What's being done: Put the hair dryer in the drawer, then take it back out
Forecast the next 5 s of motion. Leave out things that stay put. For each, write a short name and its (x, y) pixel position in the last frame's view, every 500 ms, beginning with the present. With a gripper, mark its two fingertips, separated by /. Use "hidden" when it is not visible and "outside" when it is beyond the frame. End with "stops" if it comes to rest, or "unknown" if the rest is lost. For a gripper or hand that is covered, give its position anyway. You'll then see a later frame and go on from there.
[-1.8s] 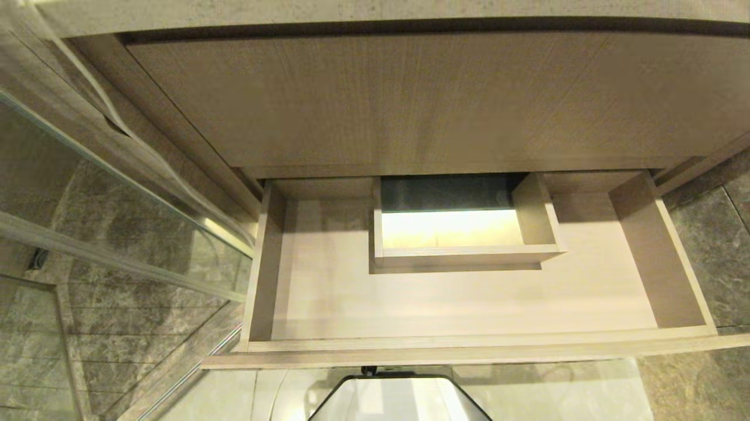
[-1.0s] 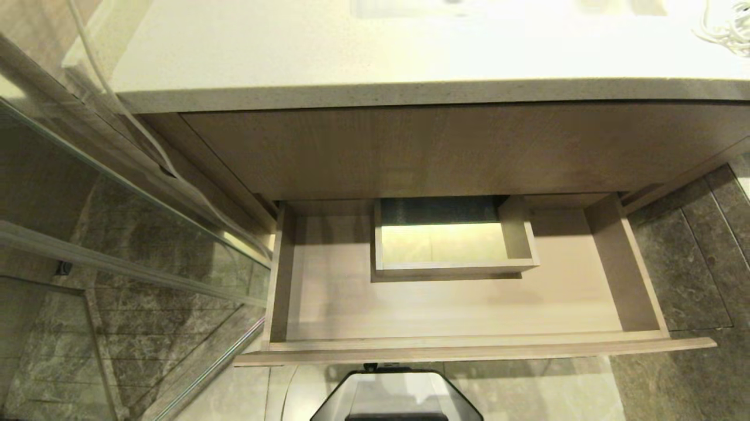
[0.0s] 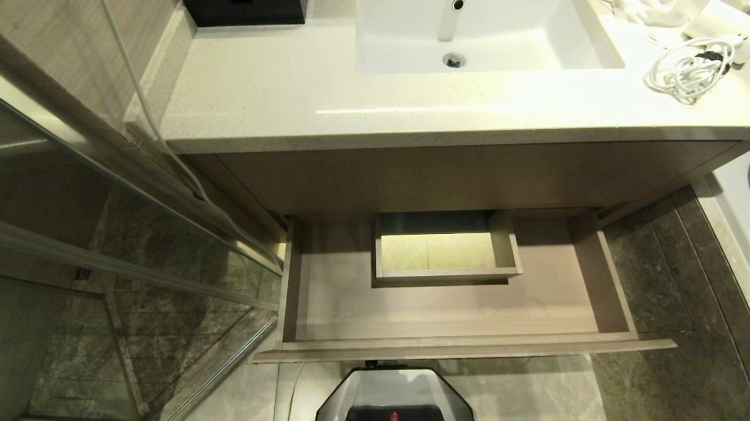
white hair dryer with coiled cord: (704, 49) (697, 57) (690, 66) (687, 64) (618, 44) (577, 33) (578, 36) (579, 40) (579, 42) (583, 50) (599, 73)

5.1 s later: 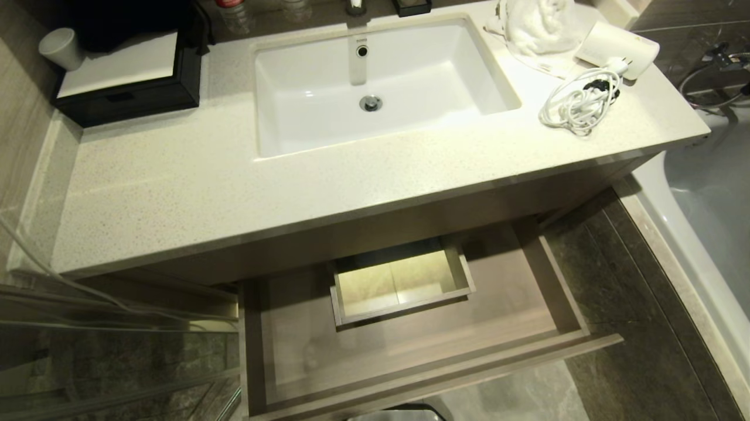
white hair dryer with coiled cord: (601, 76) (617, 108) (637, 143) (651, 165) (654, 170) (655, 170) (656, 170) stops
robot's right gripper: outside outside outside outside outside outside outside outside (718, 204)/(720, 204) (711, 206)/(715, 206) (688, 200)/(744, 217)

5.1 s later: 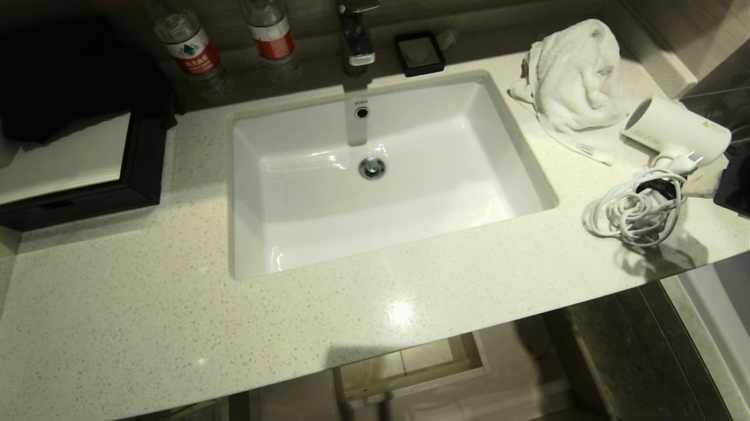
white hair dryer with coiled cord: (661, 167) (661, 167) (661, 167) (661, 167) (661, 167) (660, 166) (656, 163) (659, 155) (674, 142) (698, 131) (714, 126)
robot's right gripper: (685, 198)/(745, 218) (666, 191)/(738, 221) (643, 183)/(716, 215) (628, 176)/(699, 207) (616, 177)/(684, 208) (607, 179)/(673, 209) (619, 185)/(656, 201) (634, 175)/(669, 188) (661, 160)/(700, 169) (696, 153)/(741, 157) (722, 151)/outside

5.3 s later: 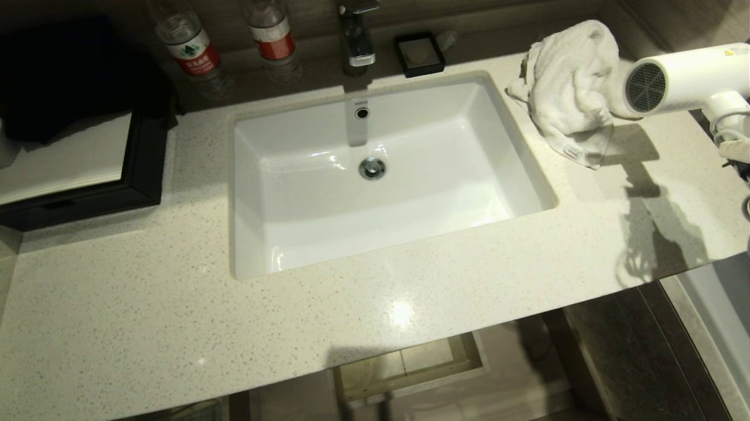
white hair dryer with coiled cord: (723, 124) (728, 130) (736, 135) (737, 134) (744, 136) (748, 137) stops
robot's right gripper: (727, 152)/outside (737, 159)/outside (747, 170)/outside (747, 171)/outside outside outside outside outside outside outside outside

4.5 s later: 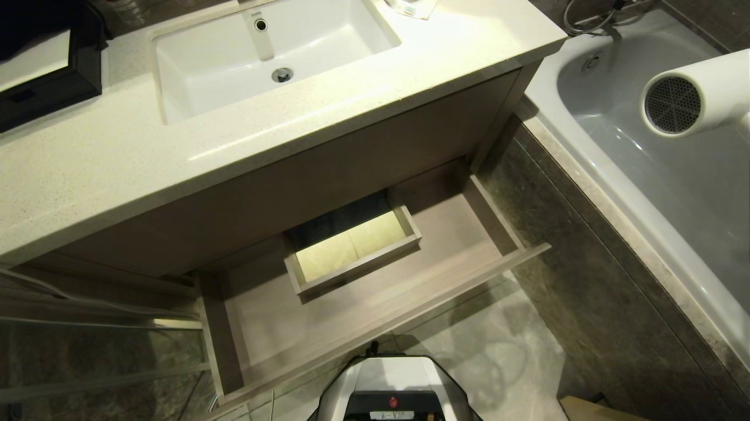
white hair dryer with coiled cord: (749, 133) (749, 139) (746, 140) (747, 140) (748, 143) (749, 150) (749, 164) (749, 181) (749, 192) (749, 198) (748, 204)

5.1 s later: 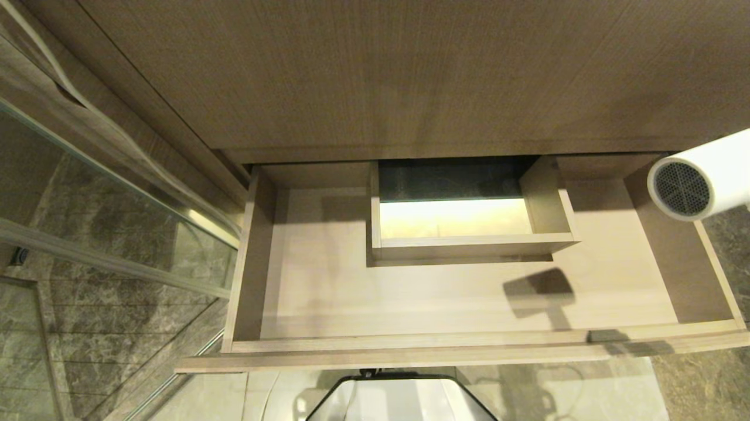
white hair dryer with coiled cord: (746, 207) (725, 221) (704, 236) (672, 229) (640, 226) (623, 230) (617, 233) (610, 236) (604, 240) stops
robot's right gripper: outside outside (720, 262)/outside (666, 238)/(703, 237) (627, 232)/(658, 231) (616, 237)/(644, 235) (611, 233)/(638, 230) (605, 235)/(646, 228) (636, 221)/(670, 217) (736, 299)/(738, 299) outside

